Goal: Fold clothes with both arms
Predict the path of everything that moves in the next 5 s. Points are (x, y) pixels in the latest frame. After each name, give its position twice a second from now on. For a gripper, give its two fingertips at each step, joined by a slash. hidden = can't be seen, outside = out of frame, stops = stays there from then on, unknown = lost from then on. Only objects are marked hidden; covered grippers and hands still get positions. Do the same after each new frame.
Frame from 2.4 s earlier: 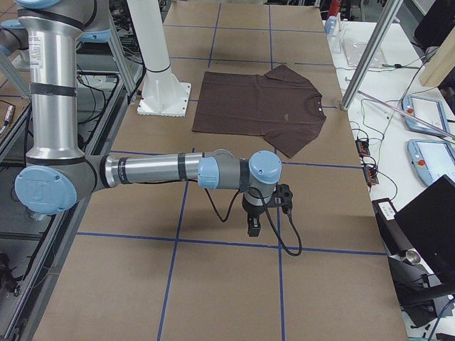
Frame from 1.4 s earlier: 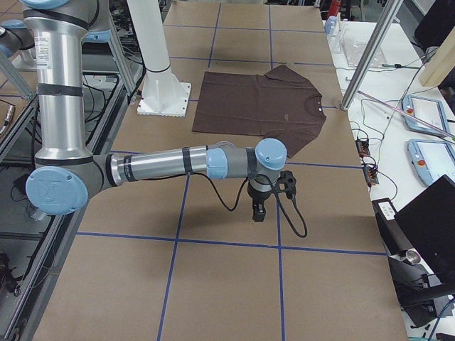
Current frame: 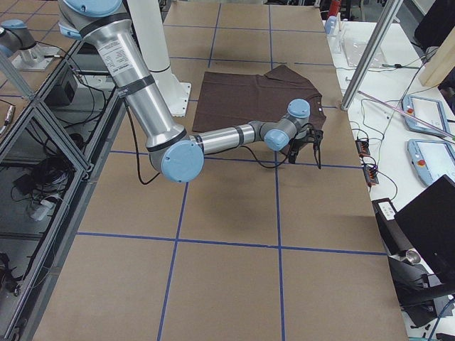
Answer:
robot's left gripper: outside outside outside outside outside outside outside outside (271, 0)/(266, 4) (281, 26)/(279, 30) (281, 47)/(281, 53)
robot's right gripper: (297, 149)/(293, 163) (295, 147)/(291, 160) (293, 149)/(290, 160) (291, 154)/(289, 158) (292, 148)/(292, 148) (296, 126)/(296, 126) (298, 122)/(298, 123) (298, 115)/(294, 123) (295, 117)/(288, 132) (284, 137)/(276, 154) (279, 148)/(271, 166)

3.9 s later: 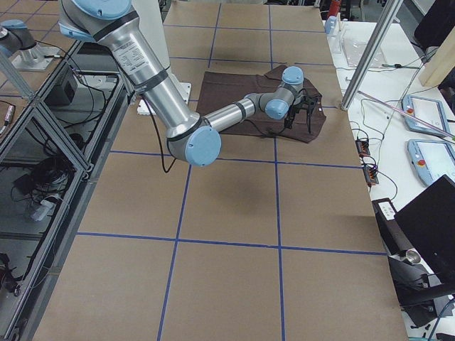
robot's left gripper: outside (278, 18)/(275, 22) (281, 42)/(281, 48) (283, 55)/(283, 62) (283, 60)/(283, 66) (282, 63)/(282, 67) (283, 64)/(283, 68) (283, 67)/(283, 67) (285, 69)/(285, 69) (285, 78)/(285, 78) (289, 81)/(289, 82)
robot's right gripper: (296, 114)/(290, 128) (288, 130)/(280, 147) (279, 147)/(272, 165) stops

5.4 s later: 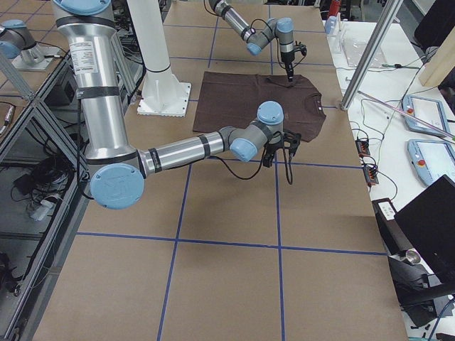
robot's left gripper: (290, 80)/(290, 81) (281, 70)/(283, 74) (273, 65)/(274, 68) (272, 64)/(273, 67) (271, 64)/(272, 67) (270, 63)/(272, 66) (270, 63)/(272, 66) (269, 62)/(271, 65) (243, 62)/(245, 64) (220, 67)/(221, 70) (209, 71)/(210, 75)
robot's right gripper: (277, 146)/(270, 164) (260, 126)/(251, 142) (226, 118)/(216, 131) (203, 121)/(192, 131) (201, 120)/(190, 129) (202, 123)/(192, 132) (201, 127)/(194, 132) (198, 129)/(198, 129) (200, 123)/(199, 123) stops

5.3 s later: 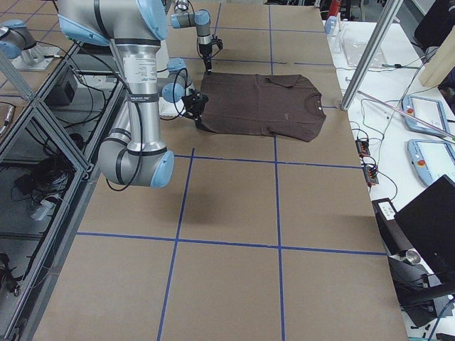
dark brown T-shirt: (259, 106) (258, 105) (257, 104) (265, 105) (272, 106) (277, 107) (280, 107) (282, 107) stops
robot's left gripper: (208, 72)/(210, 75) (207, 74)/(207, 74) (202, 72)/(202, 72) (210, 73)/(210, 73) (252, 71)/(253, 71) (276, 66)/(276, 66) (285, 69)/(285, 69) (291, 68)/(291, 68) stops
robot's right gripper: (200, 122)/(200, 123) (200, 123)/(199, 123) (196, 118)/(196, 118) (204, 112)/(204, 112) (240, 115)/(239, 116) (277, 125)/(276, 125) (298, 127)/(298, 128) (305, 127)/(305, 127) (306, 128)/(305, 128) (309, 120)/(302, 126) (296, 118)/(288, 125)

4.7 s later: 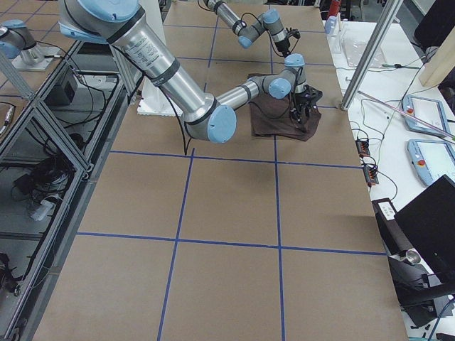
dark brown T-shirt: (284, 107) (284, 107) (284, 107) (284, 107) (284, 107) (276, 109) (257, 115) (235, 119) (214, 123) stops
robot's left gripper: (292, 68)/(293, 68) (292, 67)/(293, 68) (292, 68)/(292, 69) (291, 68)/(292, 69) (291, 68)/(291, 69) (290, 67)/(291, 68) (281, 66)/(282, 67) (263, 63)/(265, 63) (249, 73)/(252, 74) (238, 82)/(240, 84) (232, 82)/(234, 85)
robot's right gripper: (307, 117)/(300, 124) (283, 121)/(276, 128) (266, 127)/(258, 135) (262, 128)/(254, 136) (260, 130)/(254, 136) (253, 131)/(252, 132) (201, 121)/(201, 121) (168, 117)/(166, 118) (198, 101)/(188, 109) (220, 93)/(206, 104) (222, 93)/(209, 104)

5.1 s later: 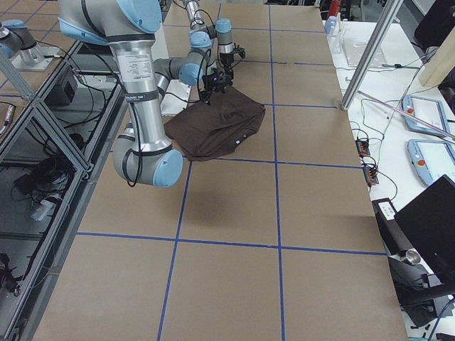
dark brown T-shirt: (214, 123) (214, 123) (214, 123) (214, 123) (214, 123) (221, 120) (237, 114) (247, 111) (256, 109) (262, 108) (262, 108)
robot's left gripper: (230, 83)/(231, 86) (226, 82)/(228, 86) (226, 83)/(227, 86) (225, 84)/(227, 87) (225, 85)/(226, 86) (228, 81)/(229, 81) (258, 79)/(258, 79) (294, 81)/(294, 81) (301, 78)/(302, 81) (289, 70)/(290, 73) (287, 70)/(287, 73)
robot's right gripper: (223, 94)/(210, 105) (224, 96)/(211, 107) (225, 96)/(211, 106) (225, 96)/(212, 106) (225, 96)/(212, 107) (226, 96)/(213, 107) (227, 97)/(214, 107) (229, 94)/(215, 105) (232, 92)/(219, 103) (235, 97)/(225, 106) (225, 102)/(221, 110)

